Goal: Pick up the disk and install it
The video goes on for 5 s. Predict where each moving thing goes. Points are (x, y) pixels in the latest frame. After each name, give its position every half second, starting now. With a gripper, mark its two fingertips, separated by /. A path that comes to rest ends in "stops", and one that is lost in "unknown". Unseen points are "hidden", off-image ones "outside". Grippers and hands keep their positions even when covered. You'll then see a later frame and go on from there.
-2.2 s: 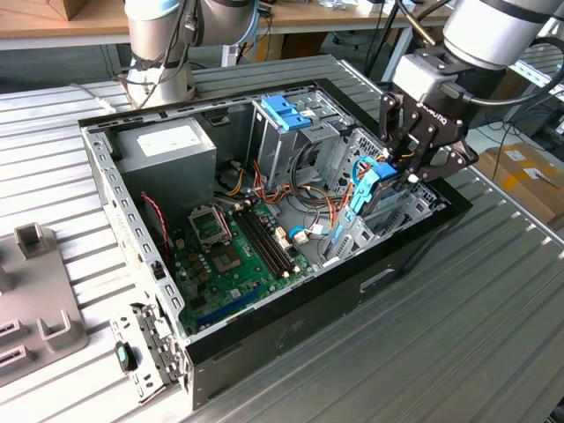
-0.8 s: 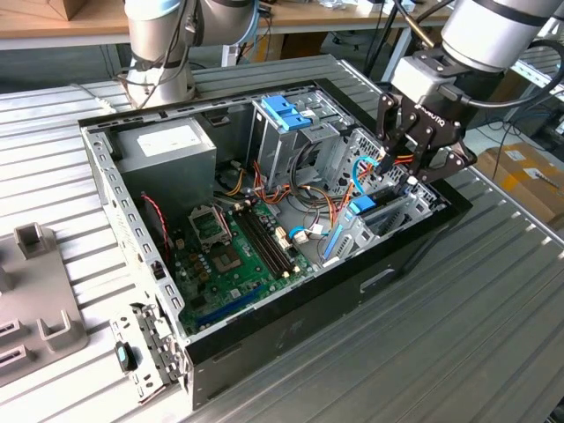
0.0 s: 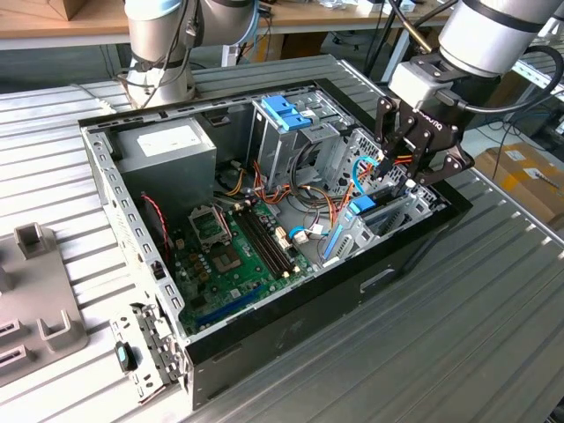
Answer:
gripper: (384, 174)/(400, 190) (384, 174)/(400, 190) (385, 173)/(401, 190) (387, 169)/(404, 185) (387, 169)/(404, 185) (390, 164)/(407, 181) (391, 162)/(409, 178) (392, 161)/(409, 178) (392, 161)/(409, 177) stops

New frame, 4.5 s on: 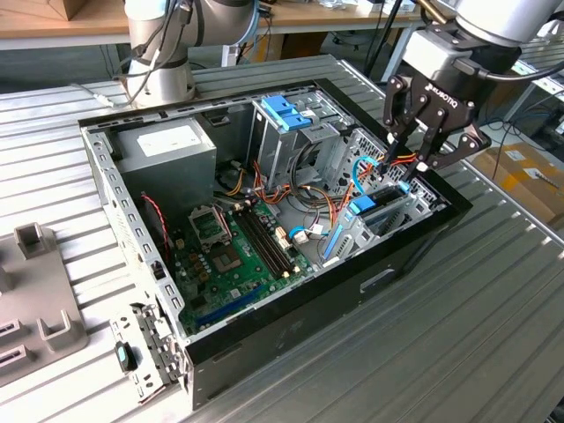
gripper: (393, 159)/(411, 175) (394, 157)/(412, 174) (394, 157)/(412, 174) (387, 150)/(404, 166) (383, 146)/(400, 162) (383, 148)/(399, 163) (383, 152)/(399, 167) (382, 155)/(398, 170) stops

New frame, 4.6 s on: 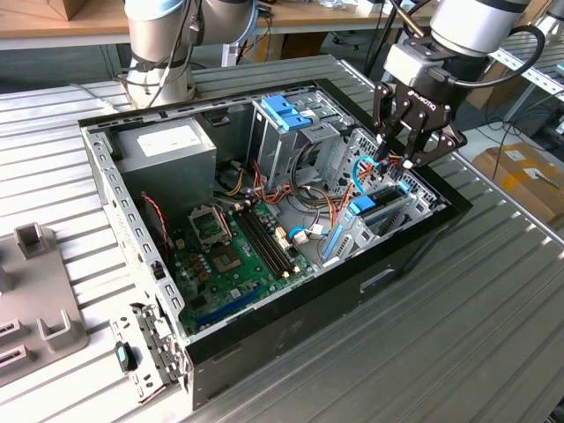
gripper: (382, 158)/(398, 173) (382, 158)/(398, 173) (382, 159)/(398, 173) (382, 159)/(398, 173) (382, 159)/(397, 173) (388, 165)/(391, 168) (388, 165)/(391, 168) (388, 165)/(391, 168) (388, 165)/(391, 168) (389, 167)/(392, 170) (389, 171)/(392, 174)

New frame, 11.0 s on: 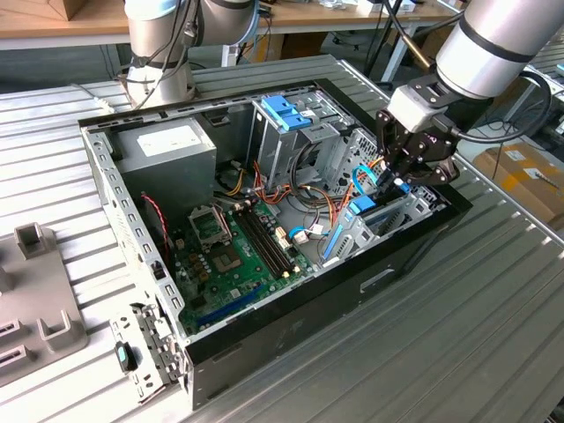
gripper: (386, 182)/(389, 186) (386, 184)/(388, 187) (385, 185)/(388, 188) (385, 185)/(388, 188) (385, 185)/(388, 189) (383, 183)/(390, 190) (381, 180)/(393, 193) (381, 178)/(394, 192) (384, 173)/(397, 187) (388, 168)/(401, 182) (388, 166)/(402, 180)

